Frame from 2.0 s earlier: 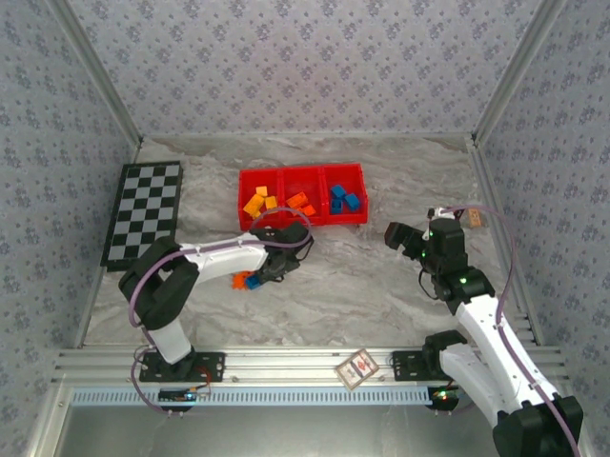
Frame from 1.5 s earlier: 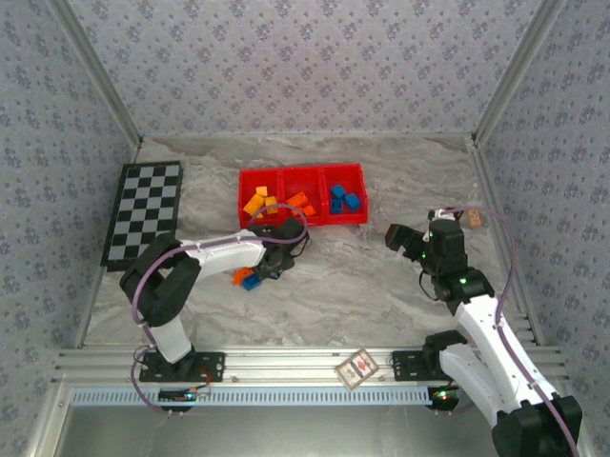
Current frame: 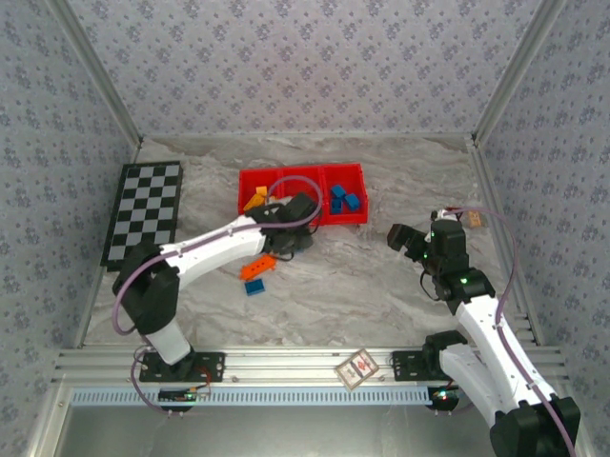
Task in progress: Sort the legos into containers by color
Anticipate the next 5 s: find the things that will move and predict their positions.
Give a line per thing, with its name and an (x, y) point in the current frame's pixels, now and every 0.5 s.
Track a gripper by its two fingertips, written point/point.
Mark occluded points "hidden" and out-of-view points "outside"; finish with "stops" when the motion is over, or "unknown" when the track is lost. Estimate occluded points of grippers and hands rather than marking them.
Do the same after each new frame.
robot's left gripper: (289, 242)/(300, 239) (323, 183)/(334, 182) (342, 171)/(355, 170) (337, 172)/(353, 171) (292, 187)/(327, 188) (245, 270)/(278, 266) (225, 294)/(256, 285) (234, 296)/(263, 287) (241, 294)/(267, 286) (244, 292)/(260, 287) (251, 281)/(266, 278)
robot's right gripper: (397, 230)/(427, 243) (405, 234)/(437, 247) (414, 243)/(447, 257) (414, 245)/(447, 259) (405, 242)/(437, 254) (397, 238)/(428, 250) (396, 237)/(426, 249) (394, 239)/(424, 251) stops

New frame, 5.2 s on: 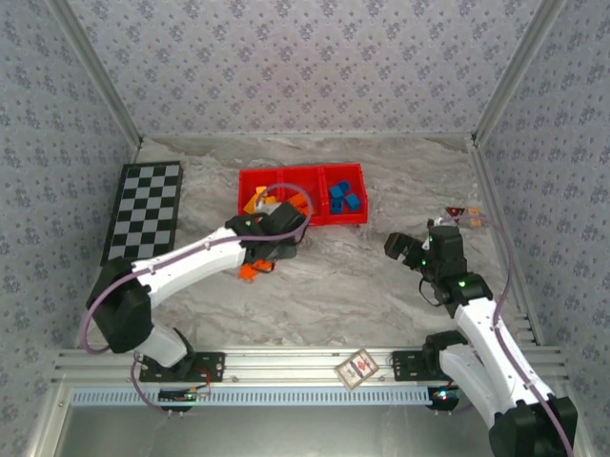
robot's left gripper: (270, 247)/(286, 245) (338, 180)/(354, 183) (333, 177)/(346, 181) (334, 172)/(353, 177) (310, 169)/(339, 179) (280, 230)/(304, 252) (236, 255)/(258, 277) (242, 256)/(259, 274) (246, 254)/(261, 271) (248, 264)/(259, 277) (251, 267)/(256, 272)
robot's right gripper: (393, 240)/(422, 253) (401, 248)/(433, 259) (402, 251)/(434, 261) (399, 250)/(432, 259) (399, 250)/(431, 258) (400, 249)/(432, 258) stops

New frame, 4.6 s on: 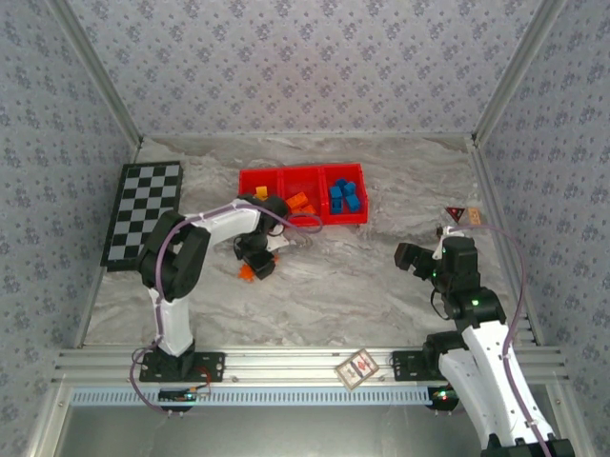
long orange lego piece: (258, 267) (257, 267) (273, 243) (299, 203) (302, 192) (308, 191) (311, 199) stops
robot's left gripper: (249, 264)/(259, 276) (251, 267)/(255, 271) (255, 245)/(262, 250) (294, 198)/(302, 200) (296, 190)/(303, 190) (300, 190)/(309, 190) (298, 190)/(316, 190) (278, 173)/(312, 174) (209, 188)/(245, 183) (180, 217)/(217, 214) (163, 227)/(199, 223)
robot's right gripper: (403, 249)/(435, 258) (404, 248)/(436, 258) (404, 248)/(436, 258) (404, 247)/(436, 256) (401, 249)/(434, 257) (401, 249)/(434, 256) (401, 249)/(434, 256) (406, 249)/(439, 258) (407, 237)/(440, 248) (407, 217)/(441, 220) (413, 222)/(446, 226)

